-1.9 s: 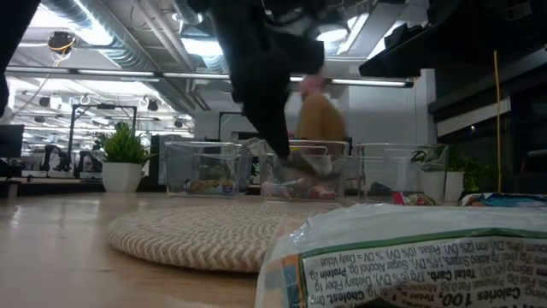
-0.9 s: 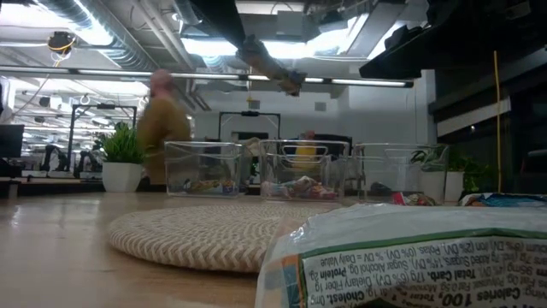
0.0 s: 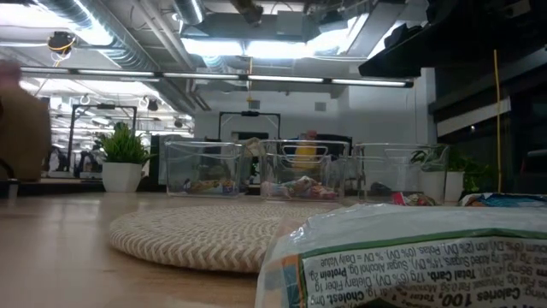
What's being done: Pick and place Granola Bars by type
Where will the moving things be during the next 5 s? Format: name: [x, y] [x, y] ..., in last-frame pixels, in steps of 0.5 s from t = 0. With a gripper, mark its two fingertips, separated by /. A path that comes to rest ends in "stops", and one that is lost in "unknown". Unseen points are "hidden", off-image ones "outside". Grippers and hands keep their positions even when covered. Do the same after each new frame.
brown granola bar: [244, 6] [217, 48] [210, 74] [216, 129] [219, 158] [218, 167] [215, 172] stops
robot's left gripper: outside [204, 30]/[204, 30] [202, 59]/[202, 59] [211, 113]/[211, 113] [215, 145]/[215, 145] [215, 153]/[215, 153] [204, 144]/[208, 147] [203, 85]/[206, 82] [158, 2]/outside outside [197, 27]/[190, 17]
robot's right gripper: [382, 64]/[360, 72] [379, 58]/[359, 68] [380, 60]/[359, 69] [381, 63]/[360, 72] [383, 68]/[362, 76] [384, 71]/[363, 79] [384, 70]/[363, 79] [394, 93]/[371, 98] [402, 110]/[378, 111] [394, 99]/[371, 100] [397, 105]/[374, 105]

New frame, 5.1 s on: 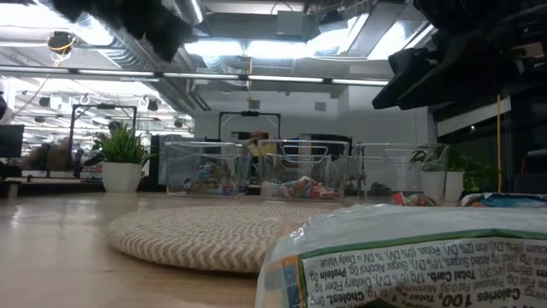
red and green granola bar: [416, 201] [416, 201] [416, 201] [416, 201] [416, 201] [416, 201] [416, 201] [420, 200] [412, 201] [394, 184] [368, 155]
robot's left gripper: [197, 37]/[191, 29] [159, 79]/[152, 72] [144, 58]/[136, 51] [147, 44]/[142, 39] [150, 79]/[147, 77] stops
robot's right gripper: [398, 107]/[375, 107] [409, 126]/[385, 124] [409, 125]/[385, 125] [409, 126]/[386, 126] [415, 134]/[392, 134] [417, 135]/[392, 135] [428, 166]/[397, 157] [435, 215]/[402, 196] [430, 222]/[404, 206] [394, 189]/[382, 182] [358, 147]/[350, 143]

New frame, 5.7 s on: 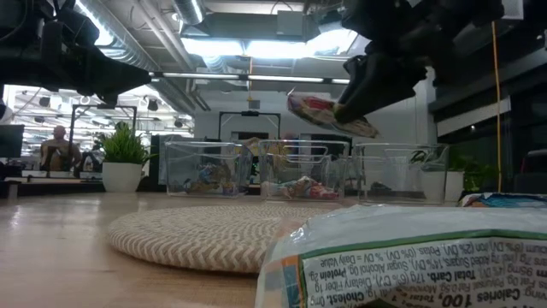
red and green granola bar: [332, 115] [326, 167] [326, 198] [330, 198] [337, 198] [343, 198] [343, 196] [332, 149] [321, 115] [315, 110] [309, 105]
robot's right gripper: [339, 122]/[332, 121] [310, 102]/[307, 101] [315, 109]/[312, 108] [339, 155]/[334, 152] [363, 206]/[353, 200] [366, 207]/[355, 202] [360, 204]/[359, 203] [346, 147]/[346, 147] [331, 89]/[331, 89] [317, 76]/[317, 76] [320, 98]/[320, 98]

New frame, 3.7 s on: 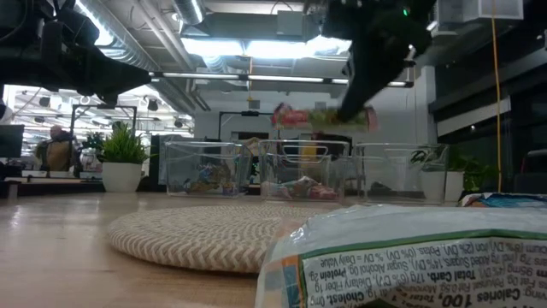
red and green granola bar: [325, 118] [319, 113] [313, 108] [307, 108] [303, 133] [300, 158] [299, 167] [298, 172] stops
robot's right gripper: [341, 120]/[341, 120] [322, 72]/[322, 72] [321, 85]/[321, 85] [314, 109]/[314, 109] [308, 133]/[309, 133] [306, 157]/[306, 157] [307, 164]/[307, 164] [305, 163]/[306, 163] [311, 150]/[313, 148] [339, 95]/[339, 96] [448, 50]/[442, 56]

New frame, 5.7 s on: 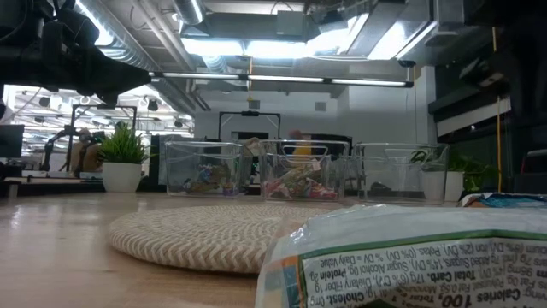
blue and orange granola bar: [508, 202] [508, 202] [508, 202] [486, 186] [451, 159] [413, 121] [393, 86] [390, 78] [382, 63] [382, 64] [388, 84]
robot's right gripper: [542, 113]/[526, 119] outside/[500, 112] outside/[506, 183] outside/[497, 222] [496, 214]/[484, 213] [429, 134]/[423, 137] [415, 104]/[410, 108] [407, 86]/[405, 88] [399, 66]/[398, 68] [391, 69]/[391, 70] [402, 84]/[402, 84]

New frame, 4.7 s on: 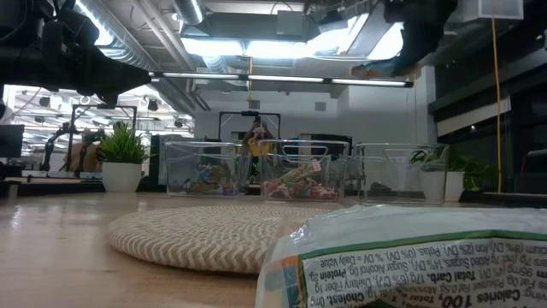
blue and orange granola bar: [384, 68] [391, 95] [391, 119] [390, 143] [390, 163] [389, 172] [387, 183] [385, 191] stops
robot's right gripper: [397, 75]/[397, 76] [404, 99]/[405, 99] [405, 117]/[406, 117] [397, 140]/[398, 140] [394, 169]/[396, 169] [391, 179]/[393, 179] [393, 179]/[395, 179] [392, 178]/[396, 177] [391, 154]/[394, 153] [409, 112]/[407, 114] [426, 67]/[416, 73]

